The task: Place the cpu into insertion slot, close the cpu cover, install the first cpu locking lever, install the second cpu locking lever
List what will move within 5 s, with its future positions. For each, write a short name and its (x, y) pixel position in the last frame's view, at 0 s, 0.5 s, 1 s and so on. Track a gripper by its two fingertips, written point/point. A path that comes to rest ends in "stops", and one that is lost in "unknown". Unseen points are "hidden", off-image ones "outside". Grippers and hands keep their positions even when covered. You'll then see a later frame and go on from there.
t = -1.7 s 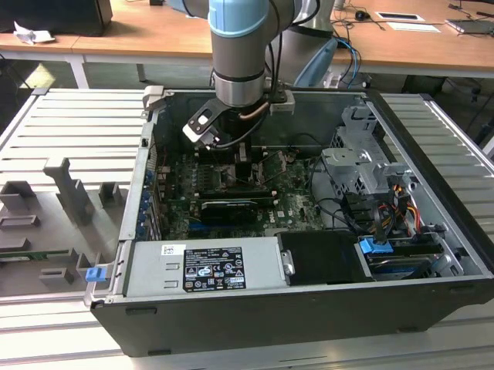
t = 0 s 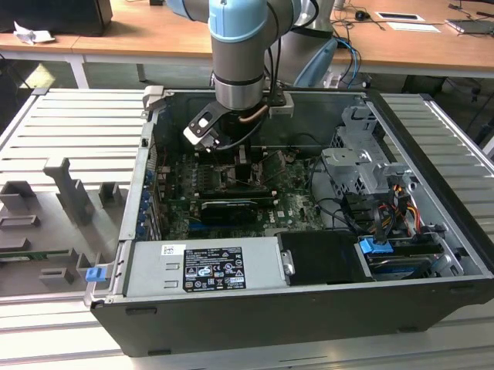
gripper: (241, 188)/(240, 172) (242, 188)/(240, 172) (242, 188)/(240, 172) (242, 188)/(240, 173) (242, 189)/(240, 171) (242, 187)/(240, 169) (242, 182)/(240, 170) (241, 177)/(241, 173) (241, 175)/(241, 174) stops

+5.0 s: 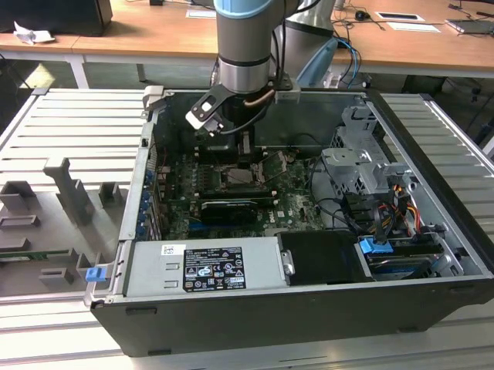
gripper: (243, 172)/(243, 172) (243, 169)/(243, 169) (245, 169)/(245, 169) (245, 168)/(245, 167) (246, 166)/(246, 165) (246, 164)/(246, 164) (250, 164)/(250, 164) (253, 162)/(253, 162) (260, 159)/(260, 158) (267, 157)/(267, 157) (271, 157)/(271, 157)

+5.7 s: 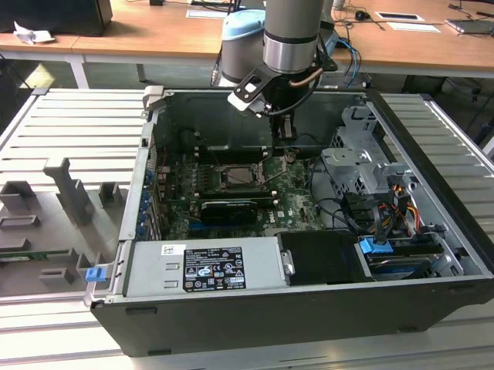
metal CPU socket cover: (272, 167) (272, 167) (272, 167) (272, 167) (272, 167) (272, 167) (271, 166) (269, 165) (267, 165) (264, 164) (261, 163)
gripper: (277, 158)/(276, 157) (282, 158)/(282, 158) (287, 159)/(287, 159) (292, 160)/(292, 160) (295, 161)/(295, 161) (294, 163)/(294, 163) (290, 163)/(290, 163) (288, 163)/(288, 163) (287, 163)/(287, 163) (282, 163)/(282, 163) (275, 164)/(275, 163)

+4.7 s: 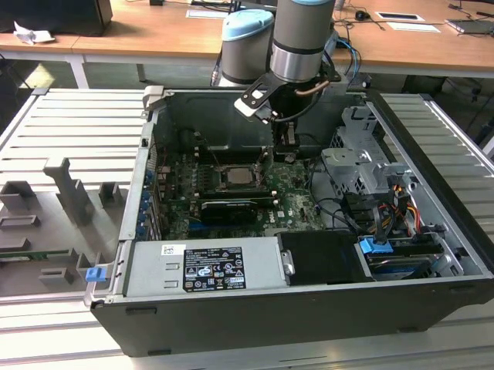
metal CPU socket cover: (263, 163) (259, 163) (249, 169) (241, 176) stops
gripper: (279, 163)/(279, 163) (273, 164)/(272, 163) (266, 164)/(266, 164) (262, 165)/(262, 165) (259, 168)/(259, 168) (253, 169)/(253, 169) (248, 170)/(248, 169) (244, 170)/(244, 170) stops

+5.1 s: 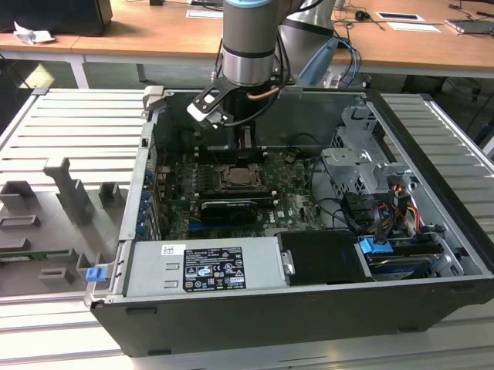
gripper: (241, 169)/(241, 168) (241, 165)/(241, 165) (243, 154)/(243, 154) stops

